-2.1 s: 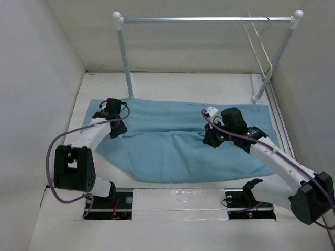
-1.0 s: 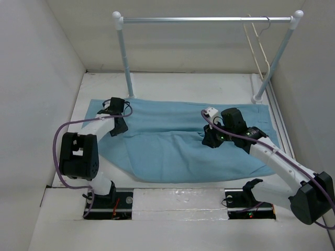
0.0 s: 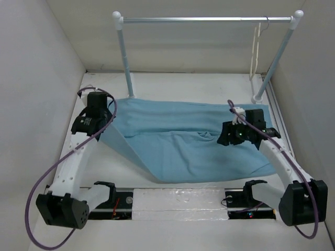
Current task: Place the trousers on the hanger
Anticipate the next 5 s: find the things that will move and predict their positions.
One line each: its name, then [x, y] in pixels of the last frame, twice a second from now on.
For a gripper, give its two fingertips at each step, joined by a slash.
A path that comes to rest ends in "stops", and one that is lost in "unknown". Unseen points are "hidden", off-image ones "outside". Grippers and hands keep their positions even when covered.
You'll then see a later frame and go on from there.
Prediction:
light blue trousers: [188, 138] [190, 138] [190, 138] [190, 138] [189, 137] [185, 128] [182, 120] [182, 118] [183, 118] [183, 118] [185, 121]
robot's left gripper: [106, 117]/[107, 116] [105, 117]/[107, 116] [107, 120]/[108, 119] [107, 119]/[108, 118] [101, 121]/[102, 120] [87, 120]/[88, 119] [81, 108]/[83, 107] [80, 98]/[94, 89] [88, 137]/[96, 127] [93, 142]/[99, 133] [80, 141]/[81, 140]
robot's right gripper: [217, 141]/[225, 140] [275, 151]/[282, 157] [286, 165]/[292, 172] [274, 169]/[277, 174] [278, 156]/[278, 156] [285, 114]/[285, 114] [271, 96]/[271, 96] [265, 90]/[275, 95] [265, 112]/[269, 115] [260, 123]/[264, 129] [267, 125]/[267, 125]

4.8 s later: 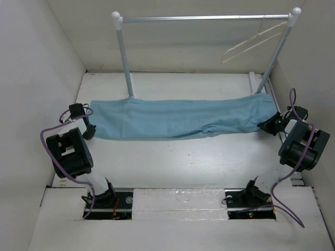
light blue trousers: [183, 118] [188, 124] [189, 125] [187, 125] [181, 135] [180, 137] [180, 137] stops
robot's left gripper: [91, 137]/[92, 136] [80, 141]/[81, 139] [92, 135]/[98, 127] [93, 132]/[94, 130] [77, 150]/[78, 148] [82, 120]/[93, 107] [190, 134]/[199, 136] [189, 129]/[198, 129] [186, 125]/[195, 124] [185, 122]/[193, 121] [186, 126]/[194, 127]
robot's right gripper: [259, 125]/[259, 125] [274, 132]/[274, 132] [270, 134]/[270, 134] [268, 132]/[268, 132] [266, 143]/[266, 143] [269, 131]/[275, 136] [227, 138]/[227, 138] [206, 154]/[212, 153] [210, 157]/[210, 157] [205, 176]/[210, 175] [233, 148]/[233, 148]

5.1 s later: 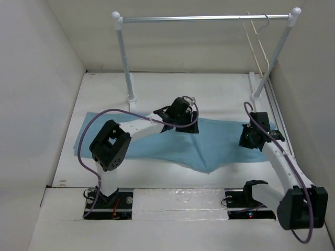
light blue trousers: [180, 140] [179, 140] [179, 140] [175, 138] [170, 135] [168, 134] [171, 138] [163, 140] [146, 150] stops
robot's left gripper: [189, 130]/[197, 131] [160, 135]/[169, 133] [174, 133]/[175, 133] [169, 141]/[171, 141] [166, 147]/[167, 148] [183, 166]/[184, 166] [201, 161]/[204, 162] [125, 97]/[132, 92] [79, 95]/[88, 85] [130, 143]/[140, 137] [130, 149]/[139, 142]
robot's right gripper: [240, 144]/[240, 144] [256, 140]/[262, 144] [268, 154]/[277, 166] [261, 147]/[261, 147] [254, 119]/[254, 119] [229, 93]/[229, 93] [218, 82]/[218, 82] [170, 93]/[170, 93] [114, 161]/[119, 152] [184, 132]/[188, 129] [197, 147]/[197, 147]

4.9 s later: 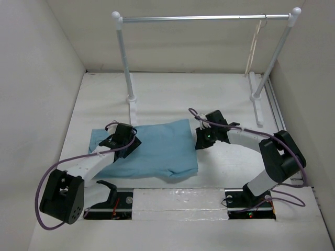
cream clothes hanger: [254, 45] [254, 45] [253, 45] [253, 45] [252, 44] [246, 37] [240, 41] [233, 64] [225, 92] [222, 103] [216, 120]
robot's left gripper: [130, 150]/[138, 143] [135, 138]/[144, 133] [152, 97]/[153, 97] [173, 102]/[178, 102] [177, 110]/[182, 110] [177, 110]/[182, 110] [188, 90]/[199, 91] [206, 92]/[218, 93] [215, 97]/[226, 97] [217, 101]/[224, 101] [218, 114]/[220, 113]
robot's right gripper: [195, 148]/[196, 148] [204, 143]/[210, 142] [223, 59]/[223, 59] [248, 33]/[258, 36] [237, 44]/[242, 48] [238, 46]/[239, 46] [238, 55]/[239, 55] [237, 77]/[238, 77] [224, 109]/[224, 109] [223, 116]/[223, 116] [214, 128]/[221, 127]

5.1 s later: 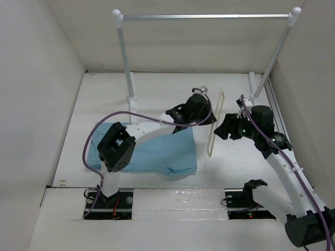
light blue trousers: [145, 146] [145, 146] [145, 146] [145, 146] [145, 147] [146, 147] [158, 148] [169, 147] [169, 147] [176, 147] [181, 147]
cream clothes hanger: [215, 122] [205, 135] [200, 138] [194, 142] [192, 144] [193, 143] [191, 144] [188, 144] [188, 144] [182, 146] [180, 145]
robot's left gripper: [215, 119]/[217, 119] [203, 131]/[204, 130] [194, 141]/[195, 141] [191, 142]/[192, 141] [190, 141]/[192, 140] [190, 141]/[191, 140] [188, 141]/[190, 140] [186, 141]/[187, 140] [186, 140]/[187, 140] [177, 143]/[179, 143] [178, 139]/[179, 139]
robot's right gripper: [214, 131]/[223, 129] [218, 138]/[218, 138] [198, 143]/[198, 143] [192, 147]/[194, 146] [190, 148]/[194, 147] [191, 149]/[191, 149] [212, 142]/[212, 142] [212, 150]/[222, 149] [210, 163]/[210, 163] [227, 144]/[227, 144] [228, 151]/[228, 151]

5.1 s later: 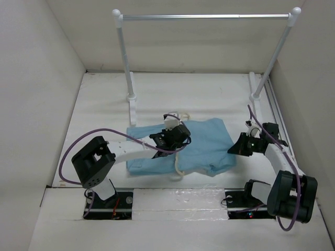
light blue trousers: [181, 147] [183, 149] [188, 147] [194, 143] [195, 136] [190, 126] [192, 110] [208, 93] [232, 77] [230, 62] [247, 60]
cream clothes hanger: [181, 145] [178, 144] [183, 139] [191, 130] [194, 119] [191, 108] [194, 94] [213, 72] [236, 51] [245, 39] [260, 32]
robot's left gripper: [177, 139]/[179, 139] [171, 141]/[173, 140] [180, 138]/[181, 138] [190, 125]/[192, 125] [195, 115]/[197, 115] [191, 103]/[193, 102] [186, 92]/[193, 90] [177, 68]/[189, 66] [165, 98]/[177, 97] [161, 117]/[173, 117] [162, 119]/[173, 118]
robot's right gripper: [228, 151]/[228, 151] [231, 155]/[231, 155] [227, 150]/[233, 151] [210, 129]/[218, 125] [183, 134]/[190, 133] [178, 123]/[180, 123] [178, 115]/[179, 116] [201, 86]/[201, 87] [216, 57]/[216, 57] [224, 45]/[224, 46] [238, 33]/[238, 34]

